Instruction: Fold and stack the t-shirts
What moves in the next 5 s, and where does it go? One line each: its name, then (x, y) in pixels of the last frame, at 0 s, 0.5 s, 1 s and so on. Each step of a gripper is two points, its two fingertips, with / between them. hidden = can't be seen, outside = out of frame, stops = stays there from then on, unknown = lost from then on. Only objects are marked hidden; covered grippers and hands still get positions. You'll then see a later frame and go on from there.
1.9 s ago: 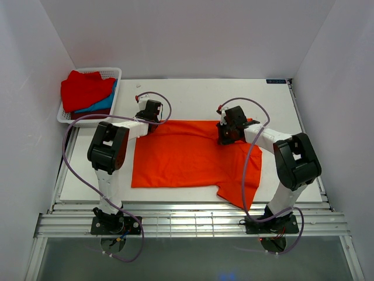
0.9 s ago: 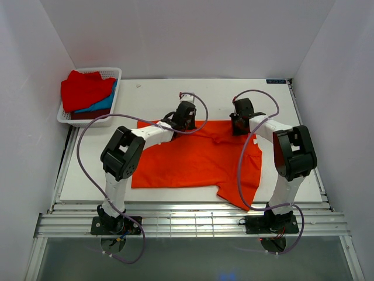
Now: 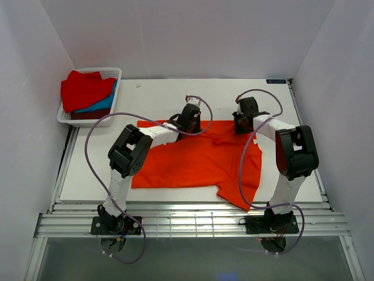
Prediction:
orange t-shirt: (201, 157) (201, 157) (201, 157) (201, 157) (201, 157) (201, 157) (200, 155) (201, 146) (201, 139) stops
robot's left gripper: (199, 126)/(199, 126) (198, 129)/(198, 129) (197, 129)/(197, 129) (197, 129)/(197, 129) (174, 116)/(186, 116) (156, 132)/(156, 132) (150, 131)/(150, 131) (152, 125)/(152, 125) (155, 115)/(155, 115) (143, 103)/(157, 100) (138, 151)/(145, 149)
robot's right gripper: (236, 133)/(240, 132) (238, 135)/(241, 135) (241, 136)/(241, 136) (242, 151)/(243, 151) (238, 134)/(243, 134) (239, 131)/(239, 131) (241, 128)/(241, 128) (241, 121)/(241, 121) (242, 109)/(242, 109) (244, 102)/(251, 103) (233, 144)/(242, 143)

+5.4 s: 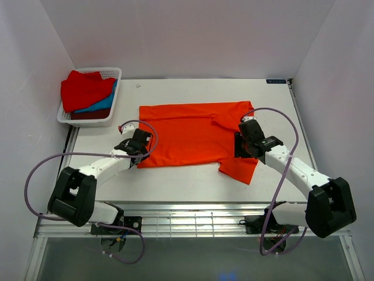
orange t-shirt: (202, 136) (202, 136) (202, 137) (202, 137) (202, 138) (202, 138) (202, 134) (201, 130) (199, 126) (198, 124) (197, 123)
robot's left gripper: (137, 157)/(143, 154) (137, 165)/(142, 162) (137, 167)/(142, 165) (138, 168)/(142, 166) (140, 167)/(140, 167) (141, 165)/(141, 165) (145, 142)/(145, 142) (143, 138)/(143, 138) (141, 127)/(141, 127) (140, 128)/(140, 128) (139, 123)/(139, 123)
robot's right gripper: (236, 153)/(245, 153) (238, 164)/(247, 163) (240, 168)/(250, 168) (243, 176)/(254, 176) (246, 177)/(246, 177) (247, 179)/(247, 179) (243, 154)/(243, 154) (245, 133)/(245, 133) (241, 123)/(241, 123) (241, 123)/(241, 123) (241, 119)/(241, 119)

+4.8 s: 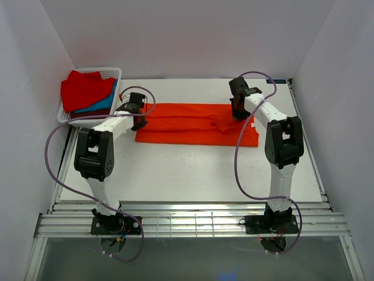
orange t-shirt: (198, 124) (196, 122) (196, 122) (196, 122) (196, 122) (195, 123) (195, 126) (195, 130) (193, 132) stops
robot's left gripper: (139, 127)/(139, 127) (139, 125)/(139, 125) (132, 116)/(144, 110) (186, 131)/(186, 131) (192, 131)/(192, 131) (190, 134)/(190, 134) (193, 138)/(193, 138) (193, 140)/(193, 140) (190, 143)/(190, 143) (190, 143)/(190, 143) (206, 145)/(206, 145)
robot's right gripper: (240, 121)/(241, 121) (241, 119)/(241, 119) (241, 114)/(251, 113) (229, 130)/(229, 130) (222, 132)/(223, 132) (222, 117)/(222, 117) (228, 118)/(228, 118) (230, 129)/(230, 129) (230, 128)/(230, 128) (229, 118)/(229, 118) (239, 114)/(242, 114)

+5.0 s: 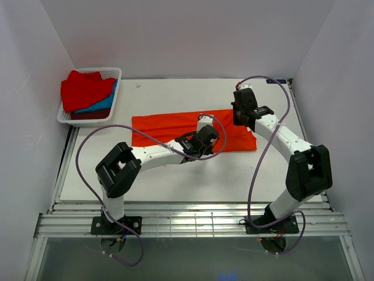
orange t-shirt: (193, 132) (193, 132) (192, 131) (190, 131) (192, 135) (195, 141) (197, 144) stops
robot's left gripper: (207, 146)/(207, 146) (157, 141)/(157, 141) (154, 147)/(154, 147) (158, 152)/(158, 152) (186, 164)/(186, 164) (202, 175)/(202, 175) (215, 173)/(215, 173) (199, 151)/(209, 152) (165, 174)/(174, 174) (163, 183)/(172, 183) (166, 184)/(174, 184)
robot's right gripper: (239, 120)/(240, 120) (235, 138)/(235, 138) (233, 139)/(233, 139) (231, 130)/(231, 130) (228, 117)/(228, 117) (221, 108)/(222, 108) (212, 100)/(214, 100) (221, 95)/(231, 93) (213, 173)/(222, 171) (209, 193)/(218, 191) (212, 193)/(222, 192)

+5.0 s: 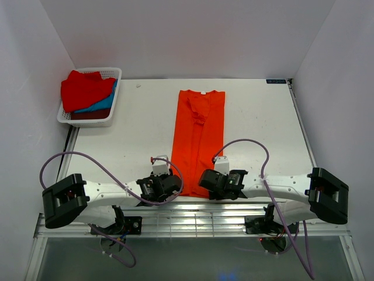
orange t-shirt: (198, 144) (198, 144) (198, 144) (199, 137) (200, 128) (200, 123) (200, 120) (199, 117) (199, 114) stops
robot's left gripper: (167, 184)/(174, 184) (167, 185)/(172, 184) (169, 185)/(169, 185) (176, 177)/(176, 177) (174, 151)/(174, 151) (182, 129)/(182, 129) (179, 118)/(179, 118) (177, 113)/(177, 113) (179, 110)/(180, 109) (170, 98)/(178, 97) (193, 128)/(193, 128)
robot's right gripper: (213, 193)/(222, 192) (212, 195)/(221, 194) (213, 195)/(215, 195) (215, 186)/(215, 186) (221, 155)/(222, 155) (218, 132)/(218, 132) (218, 121)/(218, 121) (218, 120)/(218, 120) (219, 118)/(219, 118) (219, 109)/(224, 109) (206, 119)/(207, 119)

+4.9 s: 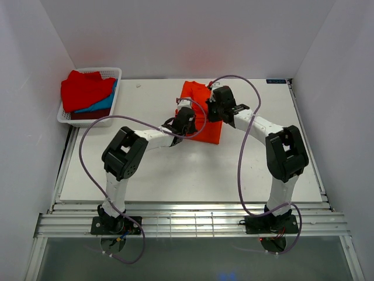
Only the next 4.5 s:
orange t-shirt: (200, 112) (200, 114) (200, 121) (199, 131) (199, 134) (198, 134) (195, 134) stops
robot's left gripper: (193, 125)/(193, 125) (195, 130)/(195, 130) (194, 139)/(194, 139) (194, 154)/(194, 154) (196, 156)/(196, 156) (195, 157)/(195, 157) (192, 159)/(192, 159) (192, 160)/(192, 160) (184, 132)/(197, 132) (150, 142)/(168, 139)
robot's right gripper: (208, 117)/(208, 117) (197, 123)/(198, 123) (195, 123)/(195, 123) (198, 107)/(198, 107) (197, 129)/(197, 129) (195, 143)/(195, 143) (189, 131)/(190, 131) (201, 113)/(201, 113) (215, 112)/(225, 110) (212, 144)/(224, 141)

